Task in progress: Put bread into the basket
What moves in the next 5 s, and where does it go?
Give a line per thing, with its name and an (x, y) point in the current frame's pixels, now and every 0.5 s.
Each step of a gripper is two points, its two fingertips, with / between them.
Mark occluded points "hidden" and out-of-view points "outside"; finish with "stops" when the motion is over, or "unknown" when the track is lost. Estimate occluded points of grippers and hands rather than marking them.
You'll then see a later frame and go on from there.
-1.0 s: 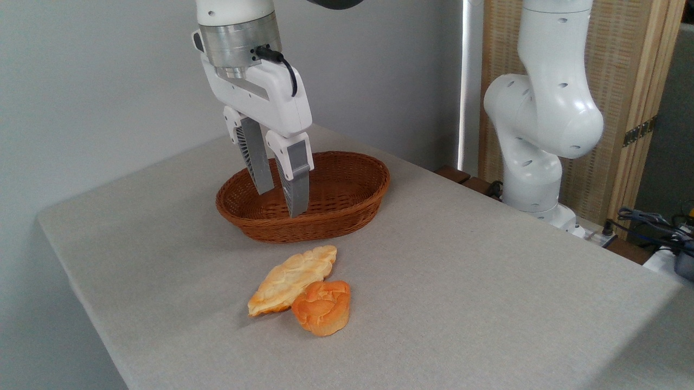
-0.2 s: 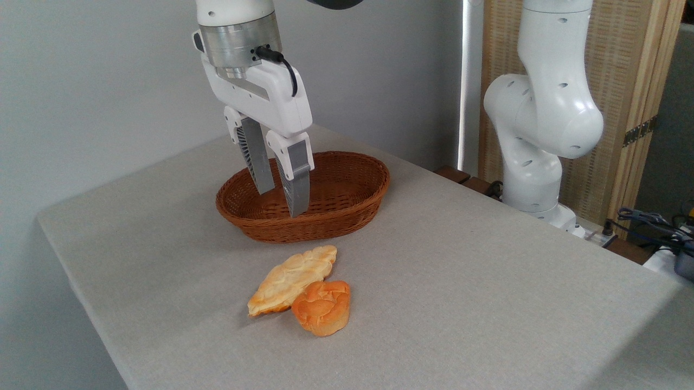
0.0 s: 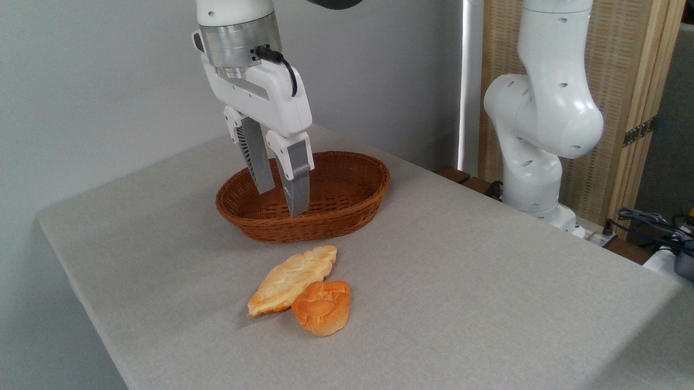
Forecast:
robot gripper: (267, 192)/(297, 213) (267, 192)/(297, 213) (267, 192)/(297, 213) (267, 192)/(298, 213) (270, 191)/(300, 213) (276, 197)/(306, 221) (284, 216)/(314, 243) (293, 237)/(323, 267) (302, 268)/(331, 299) (312, 294)/(339, 325) (319, 298)/(342, 325)

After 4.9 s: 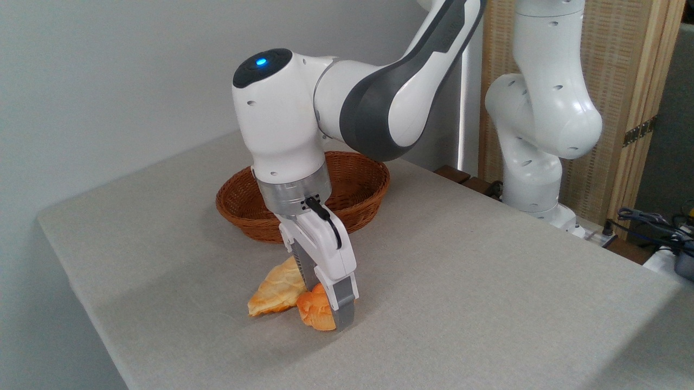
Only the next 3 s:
round orange bread roll: (325, 307) (329, 310) (304, 258) (279, 207) (278, 186) (290, 197) (293, 199)
robot gripper: (318, 296)/(344, 326) (323, 305)/(337, 321) (299, 254)/(310, 267) (275, 203)/(283, 214) (275, 185)/(280, 194) (280, 183)/(286, 198) (254, 178)/(272, 203)

